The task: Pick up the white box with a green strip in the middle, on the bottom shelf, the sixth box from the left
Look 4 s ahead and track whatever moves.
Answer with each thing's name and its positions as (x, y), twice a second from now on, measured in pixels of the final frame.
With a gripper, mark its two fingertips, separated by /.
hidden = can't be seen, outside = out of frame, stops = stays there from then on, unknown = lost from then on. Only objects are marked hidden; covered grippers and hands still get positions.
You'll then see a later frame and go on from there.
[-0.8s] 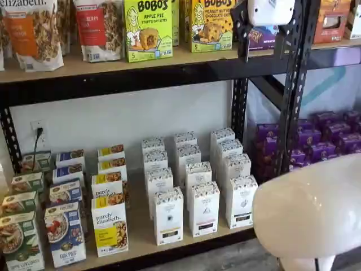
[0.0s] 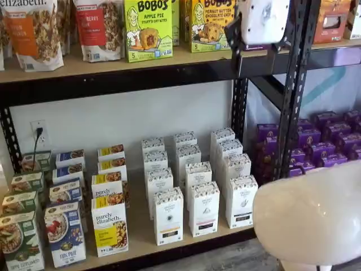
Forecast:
white robot gripper with black fingers: (238, 77)/(271, 74) (233, 101)/(265, 97) (228, 125)/(259, 121) (225, 145)/(254, 141) (225, 156)/(253, 152) (226, 166)/(253, 162) (227, 176)/(253, 172) (229, 186)/(255, 181) (231, 193)/(256, 188)

